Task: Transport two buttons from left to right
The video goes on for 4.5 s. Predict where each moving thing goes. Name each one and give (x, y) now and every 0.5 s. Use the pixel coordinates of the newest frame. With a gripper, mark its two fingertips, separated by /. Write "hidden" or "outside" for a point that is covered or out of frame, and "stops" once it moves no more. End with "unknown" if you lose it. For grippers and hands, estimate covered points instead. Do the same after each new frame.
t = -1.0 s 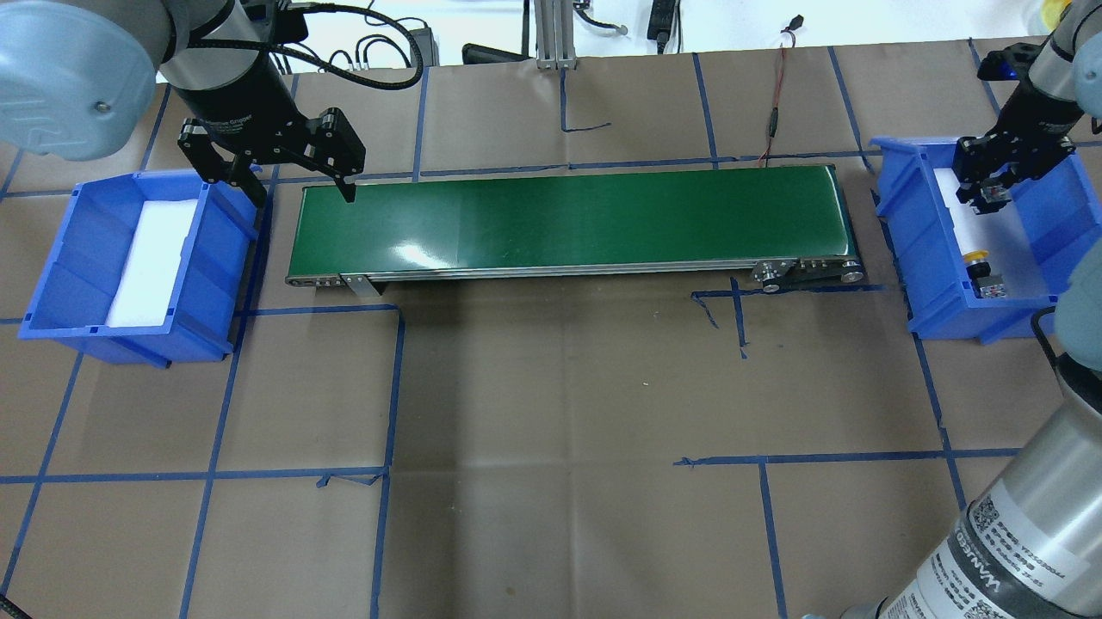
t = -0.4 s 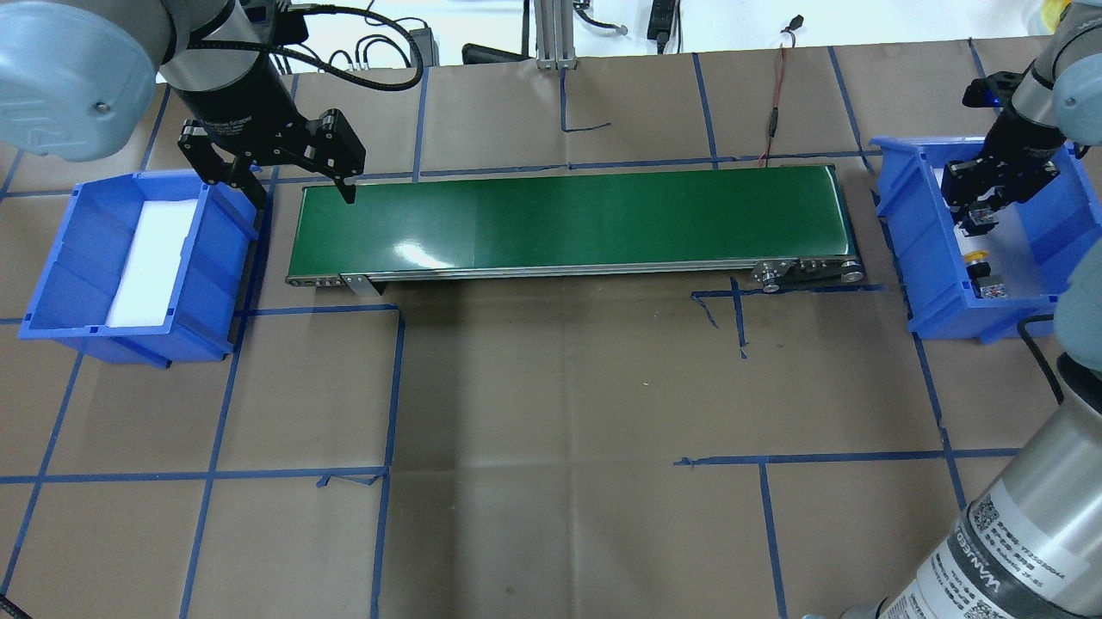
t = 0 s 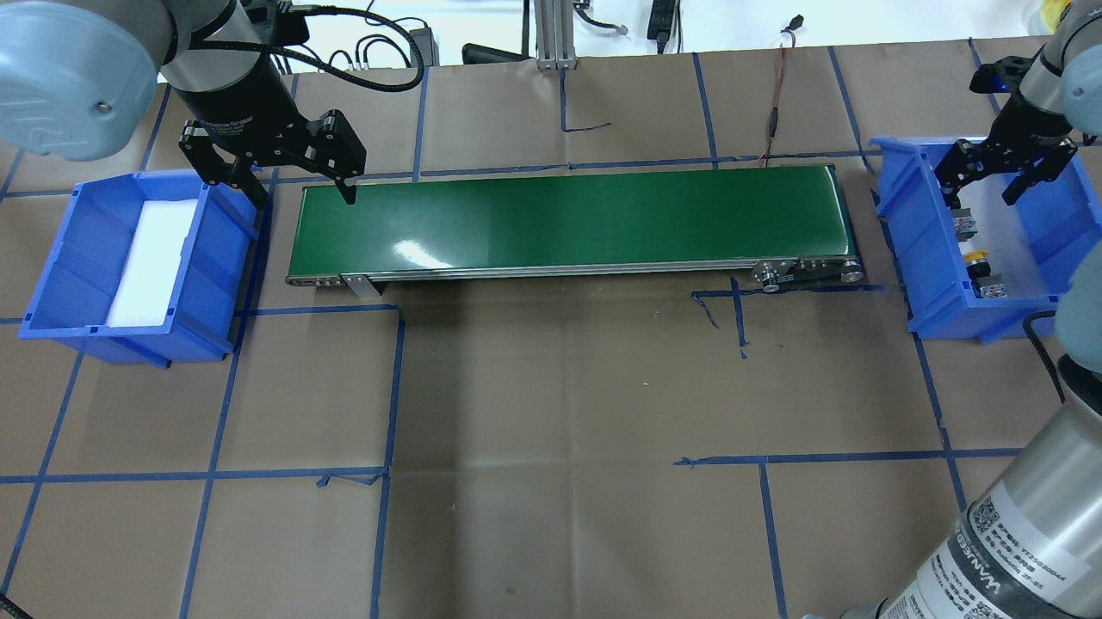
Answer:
robot's right gripper: (948, 202)/(1004, 200) (983, 150)/(1053, 147) (942, 60)/(1024, 73) (817, 117)/(901, 119) (791, 196)/(881, 195) (787, 191)/(881, 191) (765, 196)/(858, 191) stops

